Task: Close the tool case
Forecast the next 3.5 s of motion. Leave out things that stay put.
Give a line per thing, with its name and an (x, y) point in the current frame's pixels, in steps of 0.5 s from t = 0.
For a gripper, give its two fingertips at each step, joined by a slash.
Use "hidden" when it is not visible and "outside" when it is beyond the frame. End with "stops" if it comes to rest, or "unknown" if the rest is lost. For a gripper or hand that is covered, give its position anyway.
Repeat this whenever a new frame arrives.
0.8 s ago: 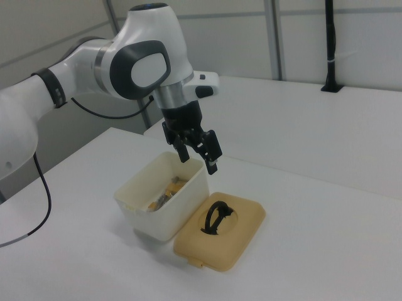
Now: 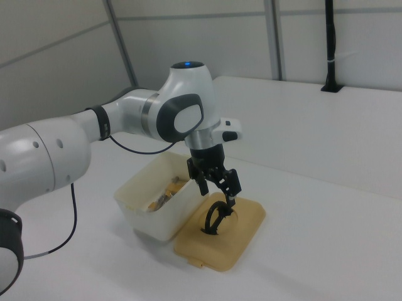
tan lid with black handle: (220, 231) (220, 231) (220, 231) (220, 231) (222, 231) (222, 222) (220, 210) (219, 201)
gripper: (231, 206)/(207, 195) (234, 210)/(210, 201) (228, 212)/(204, 204) (224, 214)/(207, 208) (218, 213)/(214, 212) (226, 203)/(223, 202) (225, 188)/(223, 187) (210, 180)/(207, 179)

